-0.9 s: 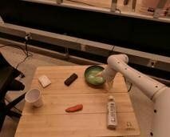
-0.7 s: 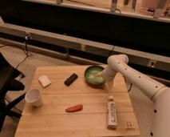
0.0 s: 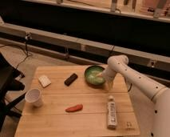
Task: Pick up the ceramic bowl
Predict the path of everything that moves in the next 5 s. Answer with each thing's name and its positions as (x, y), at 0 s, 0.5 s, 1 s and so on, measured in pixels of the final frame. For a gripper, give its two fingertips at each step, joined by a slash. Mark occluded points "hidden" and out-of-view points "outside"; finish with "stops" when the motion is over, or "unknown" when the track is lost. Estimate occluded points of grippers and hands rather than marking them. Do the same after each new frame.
robot's right gripper: (108, 90)/(96, 79) (108, 90)/(96, 79) (107, 90)/(97, 81) (104, 87)/(101, 83) (103, 84)/(102, 84) (104, 83)/(103, 83) (104, 81)/(103, 81) (104, 81)/(103, 80) (104, 80)/(103, 79) stops

